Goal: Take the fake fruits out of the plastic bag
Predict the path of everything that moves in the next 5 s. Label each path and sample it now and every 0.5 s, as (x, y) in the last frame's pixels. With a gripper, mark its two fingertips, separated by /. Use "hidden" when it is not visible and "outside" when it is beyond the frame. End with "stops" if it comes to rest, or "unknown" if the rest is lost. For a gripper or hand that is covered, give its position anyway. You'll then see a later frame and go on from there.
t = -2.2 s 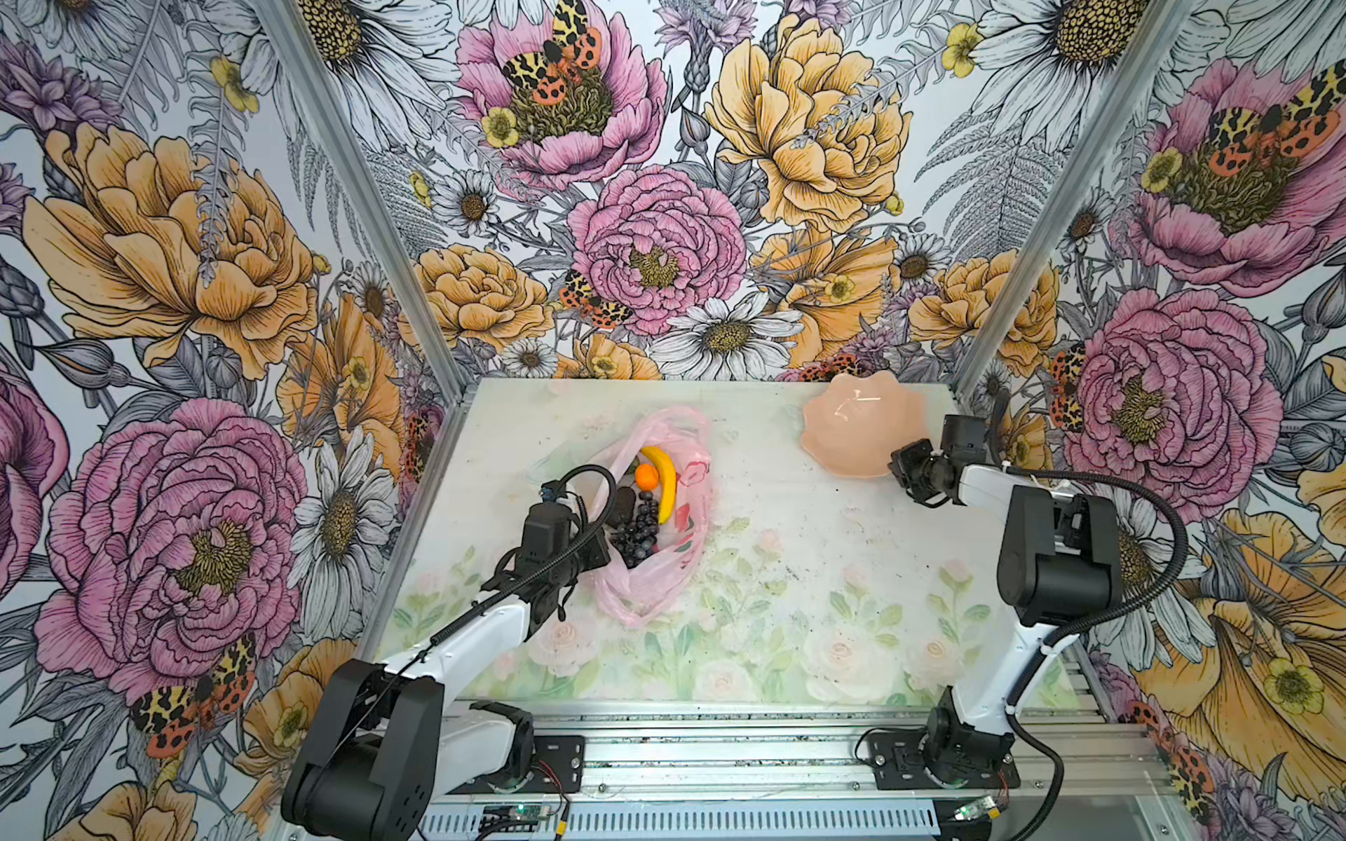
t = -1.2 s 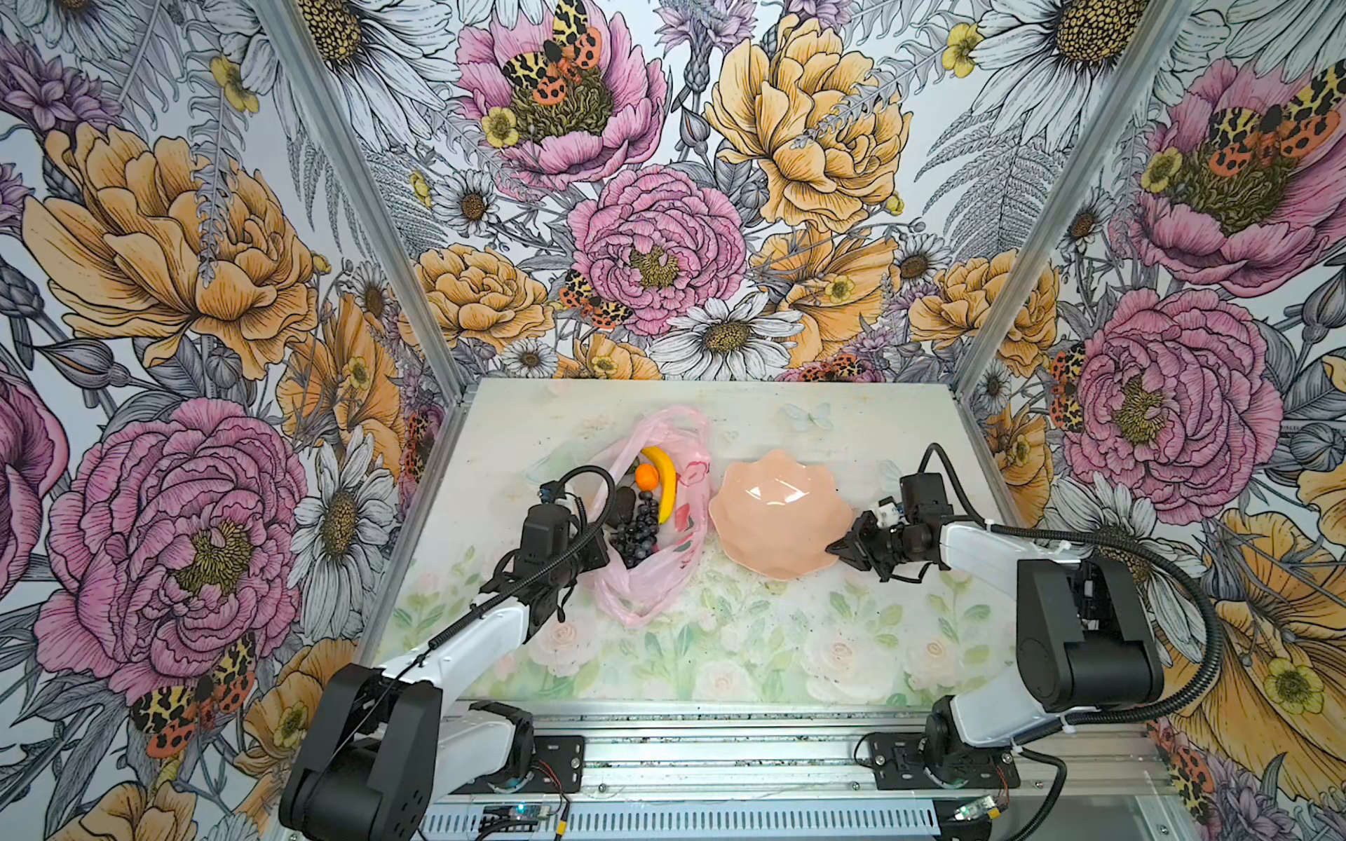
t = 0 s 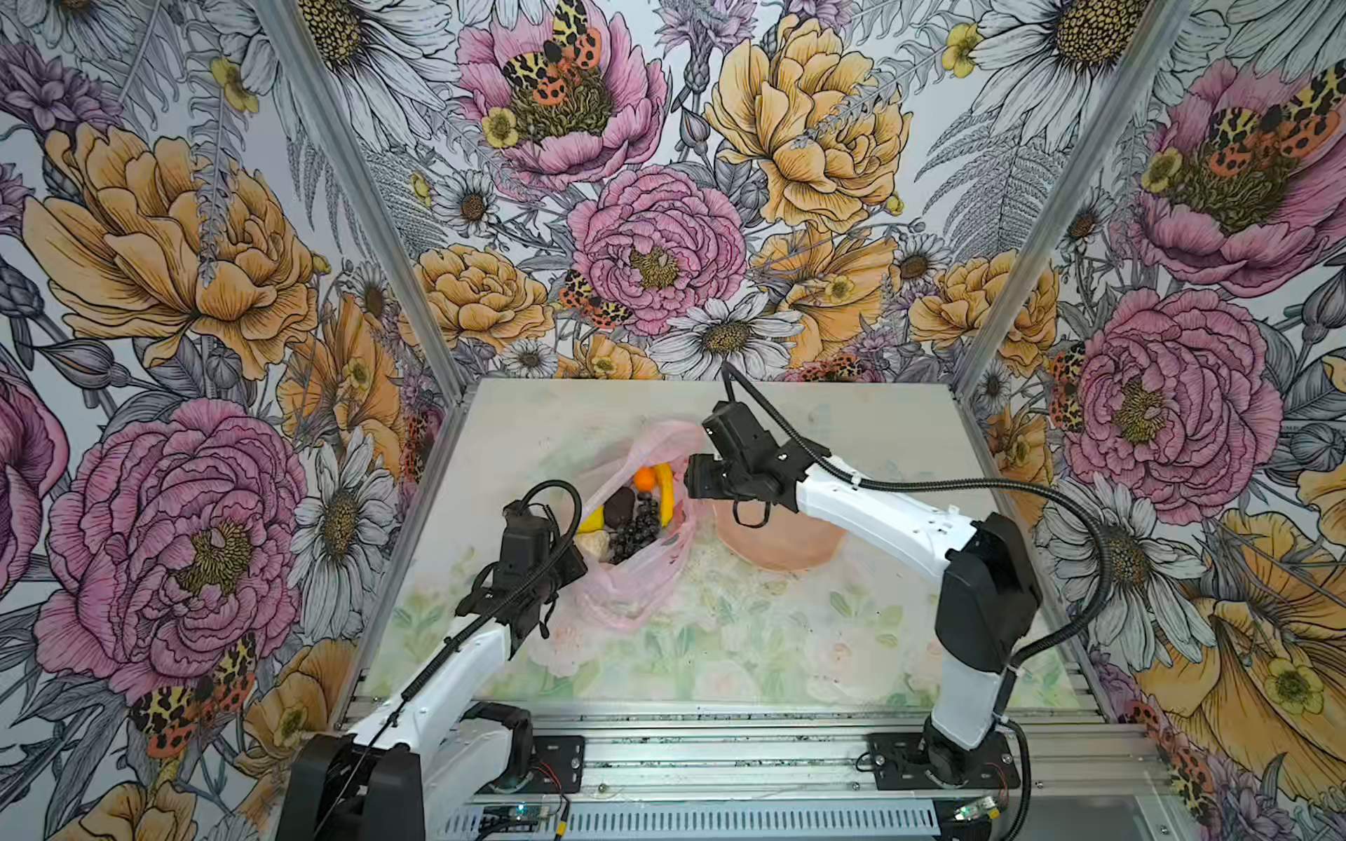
dark brown avocado: (618, 509) (620, 508) (620, 507) (619, 507) (617, 508) (617, 506) (626, 500) (671, 490) (751, 484) (777, 497) (792, 505)
robot's left gripper: (571, 550)/(572, 550) (561, 536)/(563, 535) (574, 527)/(578, 525) stops
robot's right gripper: (687, 478)/(720, 479) (617, 499)/(649, 498) (607, 501)/(638, 501) (603, 501)/(633, 501) (598, 503)/(626, 502) (598, 505)/(620, 505) (604, 496)/(625, 496) (652, 473)/(673, 475) (761, 476)/(781, 482) (784, 488)/(805, 495) (786, 490)/(806, 496)

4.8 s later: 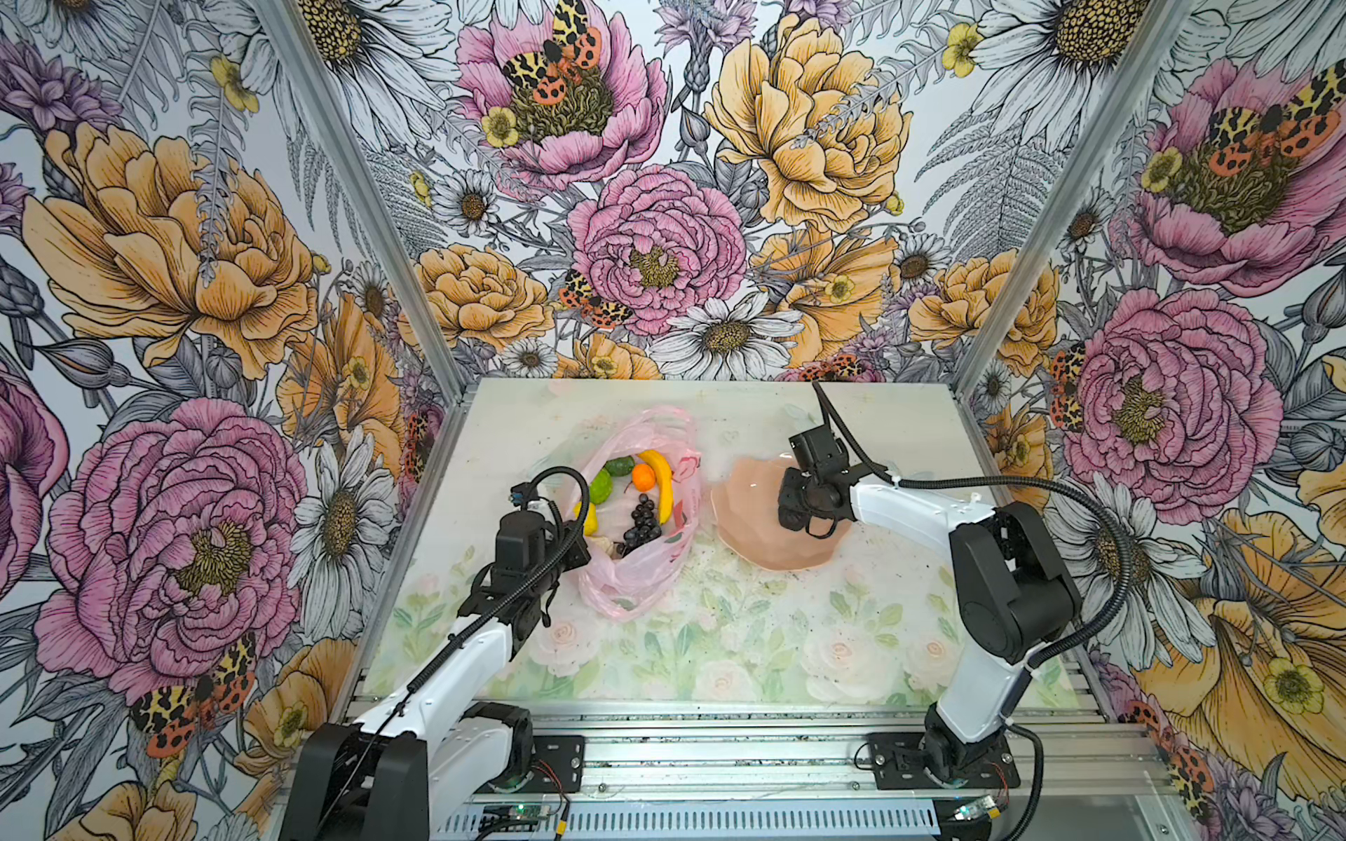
robot's left gripper: (577, 526)/(582, 524) (577, 526)/(582, 524) (577, 525)/(582, 524) (576, 525)/(582, 523) (574, 533)/(580, 530) (551, 552)/(556, 548) (541, 553)/(547, 549) stops
robot's right gripper: (785, 492)/(805, 498) (780, 489)/(809, 497) (777, 488)/(810, 497) (765, 474)/(814, 485) (700, 460)/(747, 458) (602, 512)/(643, 497) (571, 520)/(610, 505) (562, 509)/(606, 496) (554, 518)/(594, 509) (562, 522)/(593, 515) (575, 509)/(606, 502)

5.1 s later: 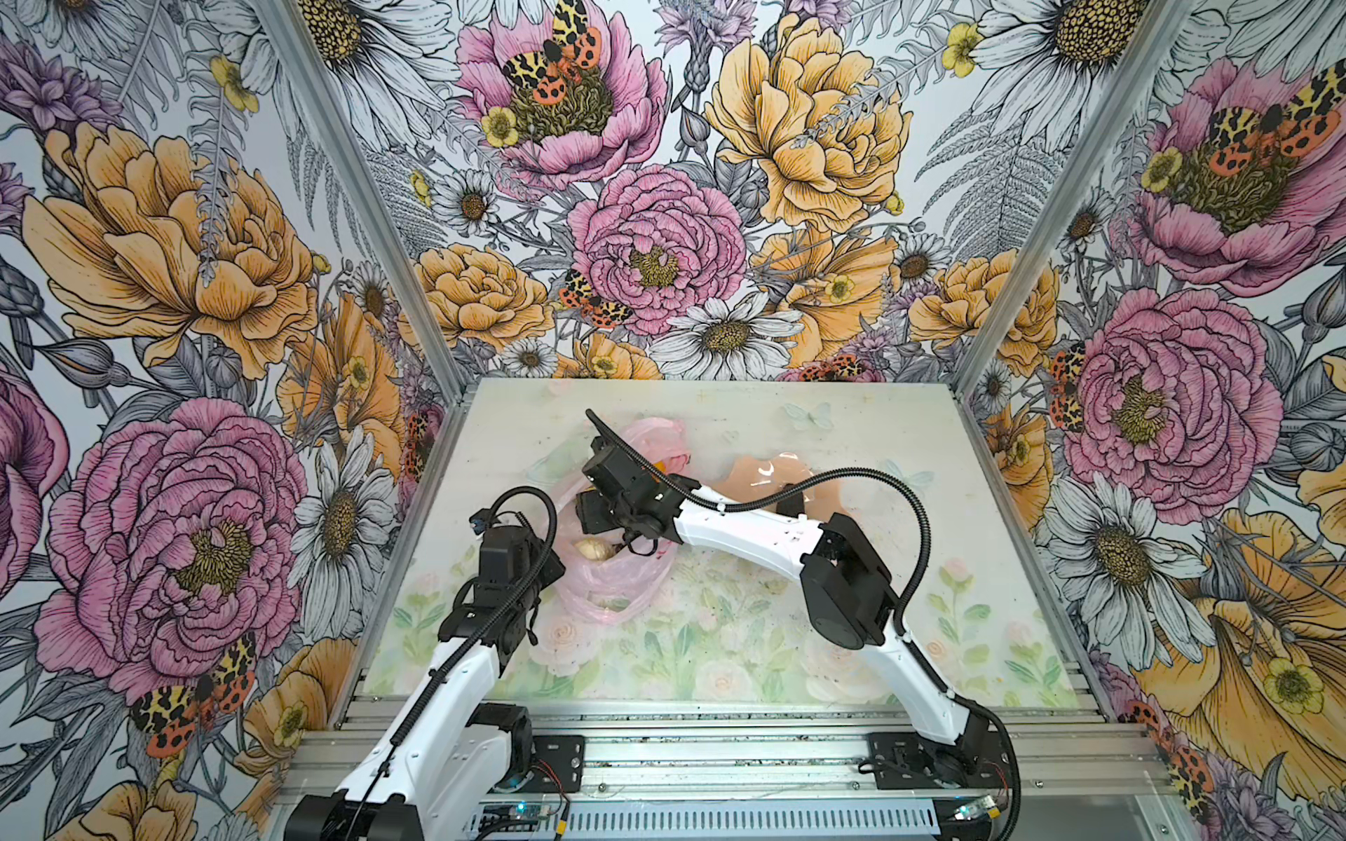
robot's right gripper: (580, 508)/(612, 501) (634, 500)/(665, 494) (743, 478)/(775, 477) (756, 494)/(788, 489) (745, 506)/(776, 496) (748, 516)/(781, 501) (752, 507)/(785, 493) (752, 500)/(790, 485) (727, 488)/(765, 476) (627, 498)/(660, 491) (583, 499)/(615, 498)

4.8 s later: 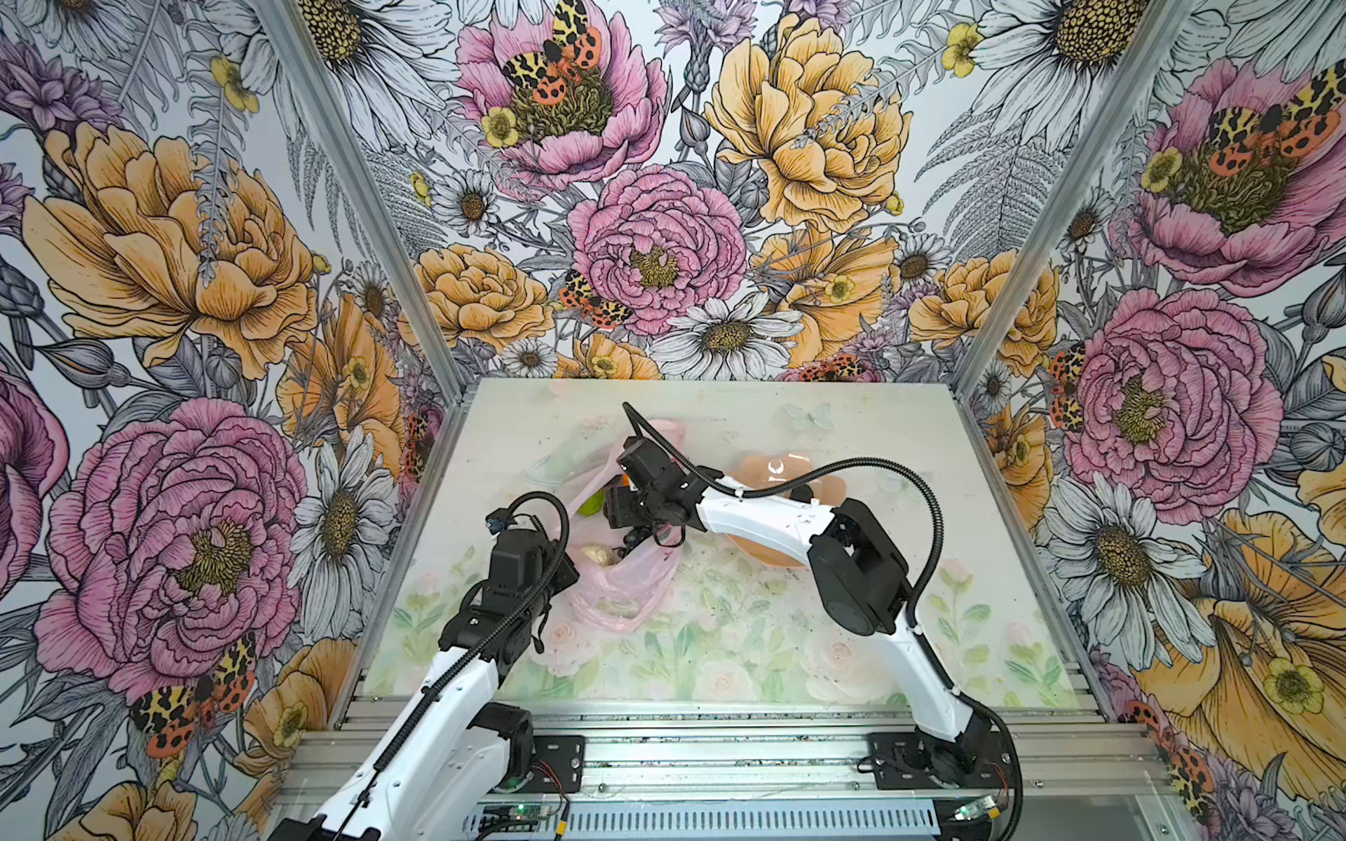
bright green lime: (591, 500) (589, 500) (587, 502) (589, 500) (591, 497) (608, 499) (647, 500) (725, 510) (782, 524) (794, 534) (790, 536)
robot's right gripper: (604, 511)/(636, 507) (574, 491)/(608, 492) (564, 485)/(604, 495) (569, 487)/(598, 497) (576, 486)/(606, 493) (593, 490)/(625, 492) (623, 497)/(657, 495) (717, 497)/(751, 502) (779, 517)/(811, 529) (781, 521)/(814, 533) (775, 528)/(808, 539)

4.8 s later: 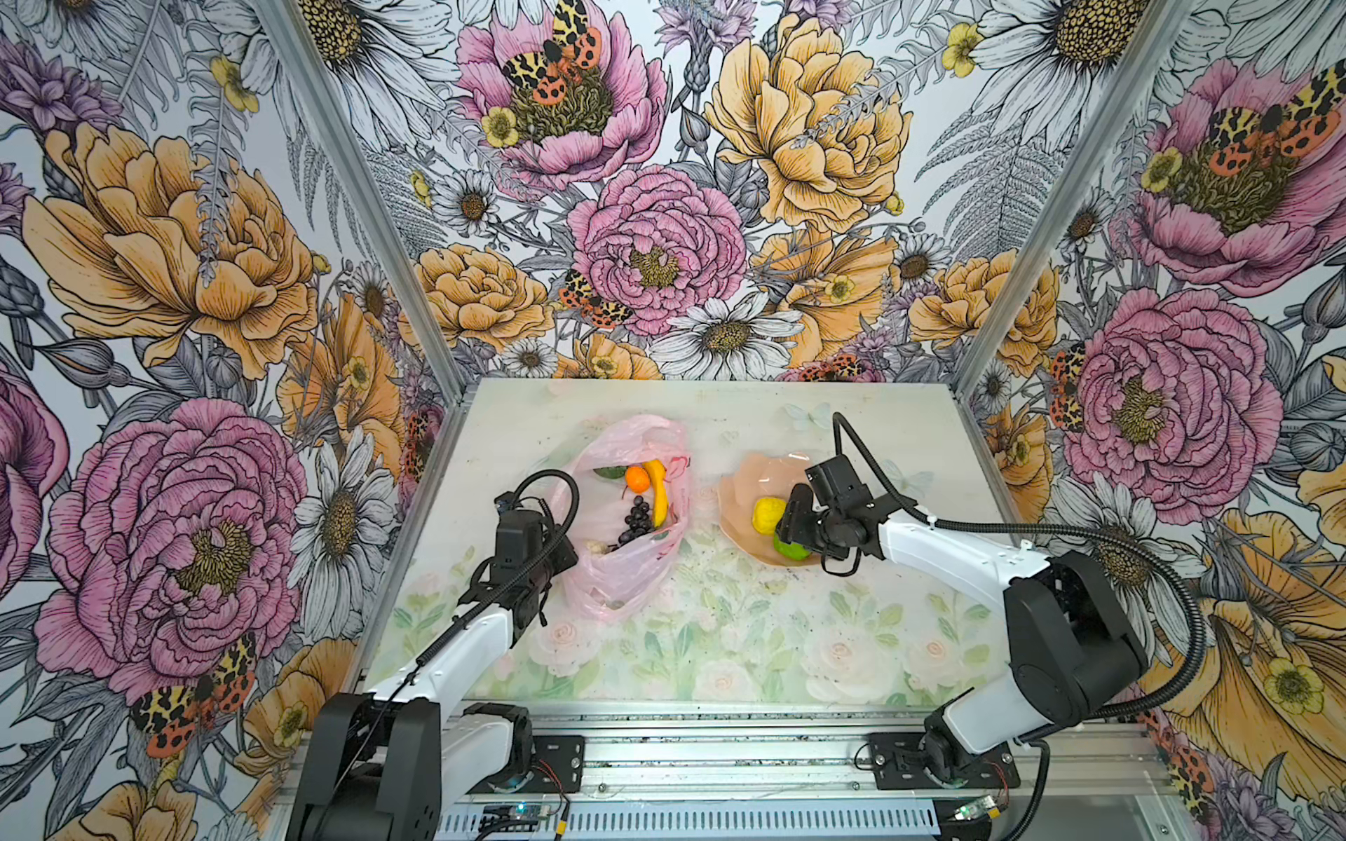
dark green avocado: (610, 471) (610, 471) (610, 471) (610, 471) hidden hidden hidden hidden (582, 482) stops
small orange: (637, 477) (637, 477) (637, 477) (637, 477) hidden hidden hidden hidden (619, 495) (615, 499) (606, 506)
robot's left gripper: (558, 538)/(559, 538) (559, 538)/(560, 538) (559, 538)/(560, 538) (560, 538)/(560, 538) (569, 544)/(569, 543) (566, 548)/(567, 548) (535, 550)/(536, 550) (535, 558)/(536, 557) (546, 554)/(546, 553) (547, 549)/(548, 549) (543, 542)/(544, 541)
robot's right gripper: (778, 530)/(811, 541) (770, 520)/(802, 532) (764, 515)/(803, 528) (765, 508)/(807, 523) (722, 477)/(767, 479) (619, 511)/(654, 492) (573, 500)/(598, 480) (572, 466)/(598, 454) (576, 475)/(598, 468) (566, 481)/(593, 472) (566, 499)/(592, 491)

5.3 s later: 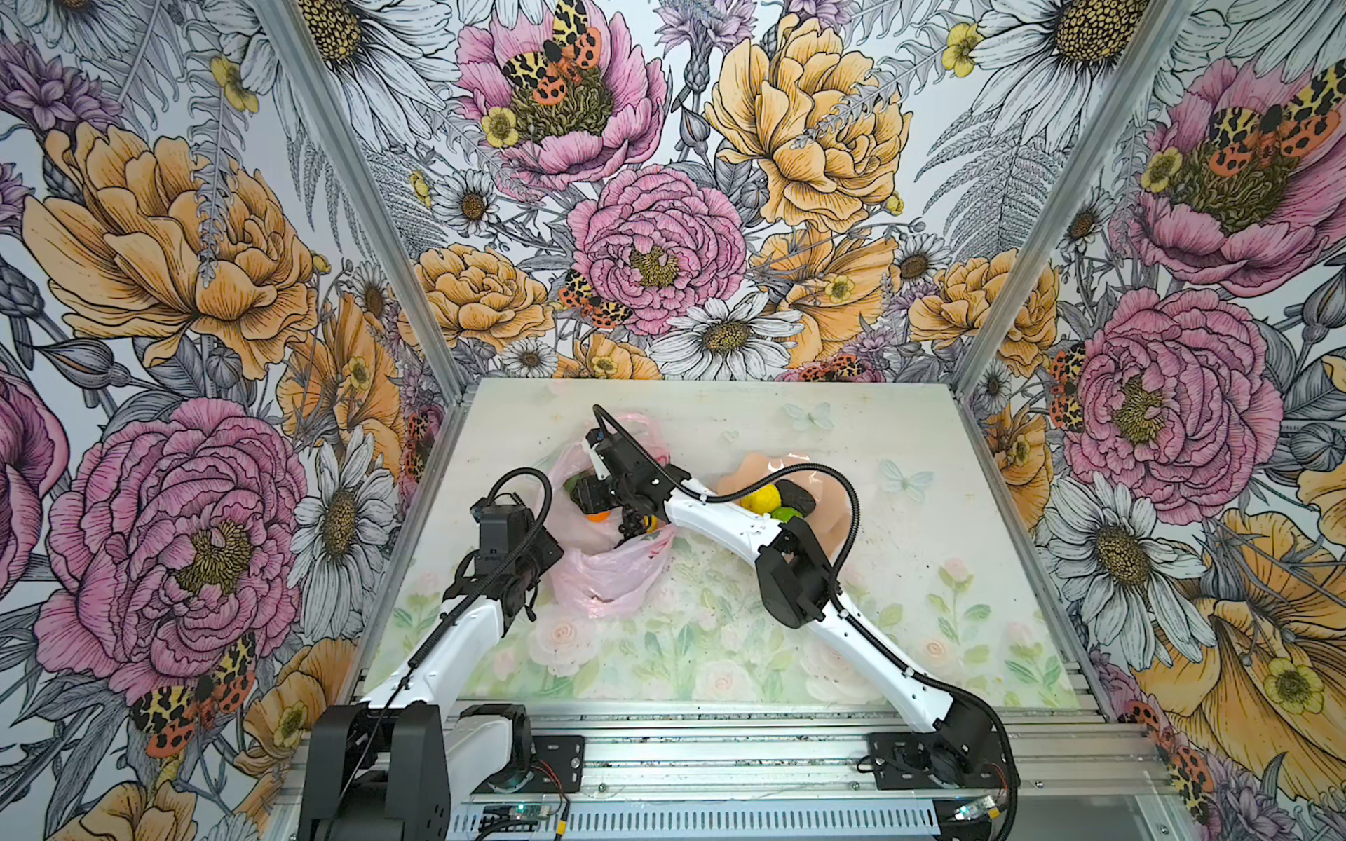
dark green avocado: (581, 486) (584, 485) (590, 484) (593, 492) (591, 491) (598, 484) (639, 480) (730, 488) (812, 503) (825, 513) (821, 518)
robot's right gripper: (571, 496)/(595, 489) (578, 497)/(600, 491) (586, 499)/(610, 491) (586, 499)/(612, 490) (576, 495)/(604, 487) (582, 490)/(606, 484) (619, 496)/(644, 487) (729, 490)/(757, 485) (801, 503)/(829, 504) (812, 519)/(840, 522) (812, 529)/(840, 531)

